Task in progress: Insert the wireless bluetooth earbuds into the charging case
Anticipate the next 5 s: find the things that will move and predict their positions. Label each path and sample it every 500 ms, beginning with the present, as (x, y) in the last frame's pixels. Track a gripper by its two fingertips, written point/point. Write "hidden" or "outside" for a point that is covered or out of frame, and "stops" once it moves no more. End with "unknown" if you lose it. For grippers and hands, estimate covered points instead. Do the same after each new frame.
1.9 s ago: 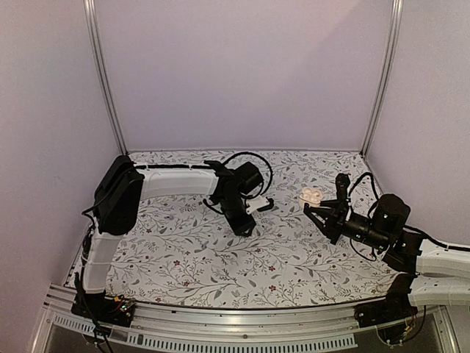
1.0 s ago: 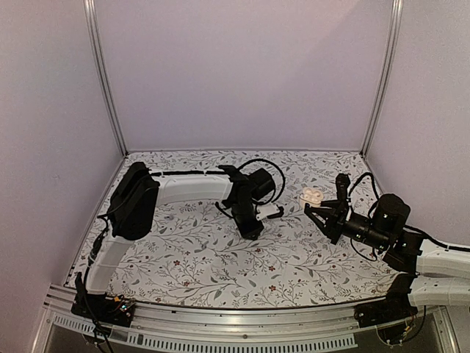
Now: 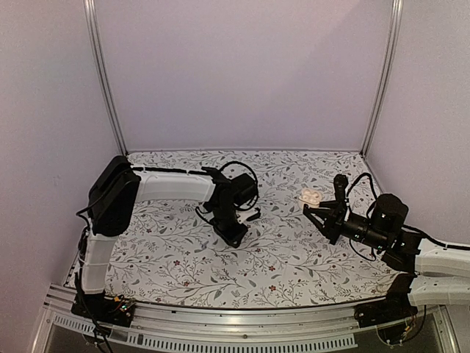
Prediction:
cream charging case: (310, 199) (310, 198) (310, 198) (311, 198) (311, 198) (308, 196) (302, 192) (297, 186) (292, 176) (288, 172) (286, 172)
robot's left gripper: (231, 242)/(237, 247) (233, 242)/(238, 248) (233, 243)/(237, 247) (230, 241)/(235, 248) (231, 243)/(234, 247) (234, 229)/(237, 232) (248, 183)/(250, 186) (259, 164)/(261, 167) (279, 172)/(280, 175) (290, 173)/(292, 175) (291, 172)/(293, 174)
robot's right gripper: (305, 210)/(308, 206) (305, 209)/(309, 205) (306, 209)/(309, 205) (306, 209)/(309, 205) (306, 209)/(309, 205) (306, 209)/(309, 205) (302, 202)/(305, 196) (292, 196)/(296, 190) (286, 186)/(291, 180) (280, 184)/(285, 178) (280, 181)/(285, 175)

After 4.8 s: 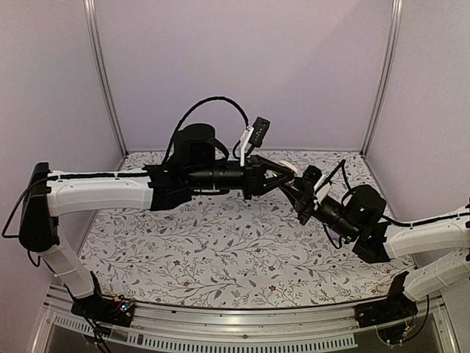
robot's left gripper: (291, 174)/(292, 176) (291, 172)/(293, 174) (290, 171)/(292, 173) (288, 170)/(291, 171) (289, 170)/(291, 171) (289, 169)/(291, 170) (288, 170)/(290, 170) (285, 169)/(287, 169) (284, 169)/(288, 170) (283, 168)/(289, 169) (286, 165)/(294, 167)

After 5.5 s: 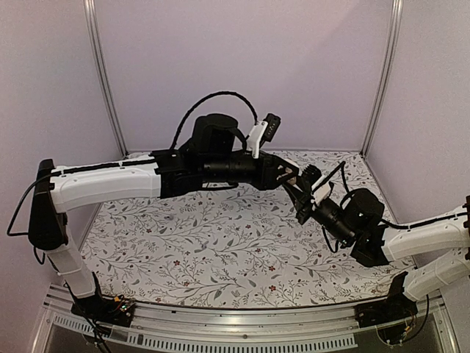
cream charging case: (289, 171) (290, 170) (292, 170) (296, 167) (297, 169) (291, 183) (285, 195) (283, 199) (283, 200) (281, 200) (275, 200)
cream earbud: hidden hidden hidden hidden (299, 174) (294, 187) (289, 199) (288, 203) (288, 204) (286, 203) (281, 203)
robot's left gripper: (288, 167)/(296, 170) (290, 166)/(298, 169) (289, 167)/(298, 171) (286, 168)/(296, 171) (272, 160)/(283, 167) (274, 167)/(286, 182) (275, 174)/(291, 192) (276, 178)/(292, 196) (275, 180)/(288, 201) (265, 177)/(269, 210) (273, 186)/(277, 219)
robot's right gripper: (282, 182)/(288, 176) (283, 180)/(289, 175) (285, 180)/(291, 175) (288, 179)/(294, 174) (291, 177)/(297, 172) (284, 199)/(287, 191) (280, 210)/(282, 201) (279, 211)/(282, 202) (279, 213)/(281, 205) (279, 214)/(281, 206) (273, 216)/(273, 209)

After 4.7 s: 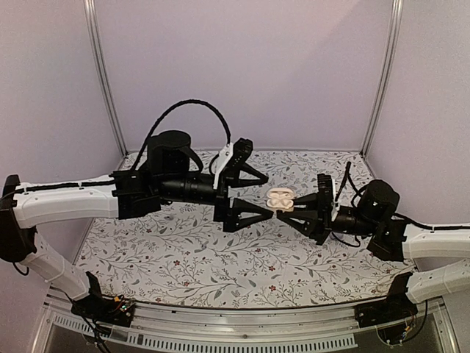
cream charging case: (280, 199) (273, 201) (274, 204) (273, 182) (261, 186) (258, 199) stops
robot's left gripper: (268, 180)/(272, 215) (276, 192)/(278, 224) (277, 195)/(278, 224) (245, 169)/(261, 195) (223, 170)/(244, 185) (221, 174)/(242, 188) (221, 175)/(242, 188) (222, 176)/(243, 190) (225, 179)/(245, 194) stops
robot's right gripper: (278, 213)/(279, 206) (273, 214)/(273, 206) (274, 211)/(274, 205) (276, 186)/(278, 183) (260, 191)/(263, 190) (255, 206)/(258, 206) (261, 202)/(270, 202) (293, 196)/(309, 198) (325, 212)/(346, 218) (332, 226)/(351, 232) (331, 230)/(345, 233)

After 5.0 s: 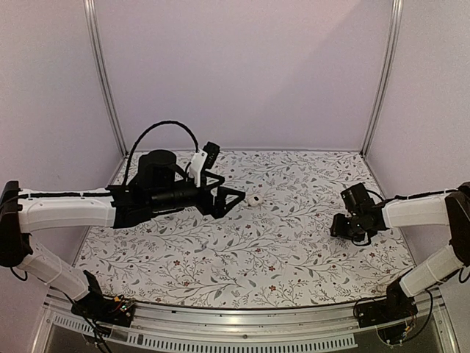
round purple charging case: hidden hidden (295, 207) (290, 213) (283, 222) (283, 223) (282, 224) (278, 223) (273, 222) (267, 222) (263, 226)
robot's left gripper: (224, 180)/(244, 195) (223, 183)/(243, 196) (231, 195)/(245, 198) (247, 196)/(258, 200) (255, 203)/(266, 211) (270, 204)/(280, 215) (274, 213)/(284, 223) (278, 220)/(282, 225) (273, 223)/(275, 226) (260, 216)/(261, 219) (255, 221)/(255, 225)
robot's right gripper: (331, 230)/(345, 233) (314, 230)/(326, 230) (291, 205)/(302, 199) (278, 221)/(289, 208) (275, 228)/(285, 212) (274, 230)/(284, 214) (275, 228)/(285, 213) (275, 228)/(286, 213) (273, 231)/(298, 201) (287, 235)/(304, 204) (278, 242)/(283, 216)

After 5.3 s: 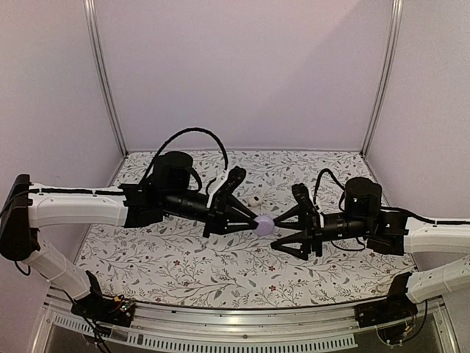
round purple charging case: (264, 226) (266, 228) (266, 229) (265, 230) (267, 229) (268, 230) (273, 234) (274, 241) (274, 246) stops
robot's left gripper: (257, 220)/(256, 225) (259, 223)/(258, 227) (259, 224)/(259, 229) (260, 222)/(259, 232) (263, 219)/(264, 230) (257, 207)/(260, 216) (240, 215)/(243, 224) (209, 232)/(217, 236) (192, 246)/(201, 248) (192, 245)/(201, 247) (197, 242)/(206, 245)
robot's right gripper: (272, 245)/(272, 224) (268, 243)/(268, 226) (265, 238)/(265, 230) (265, 237)/(265, 232) (266, 238)/(266, 232) (270, 240)/(270, 234) (274, 243)/(275, 237) (275, 255)/(276, 249) stops

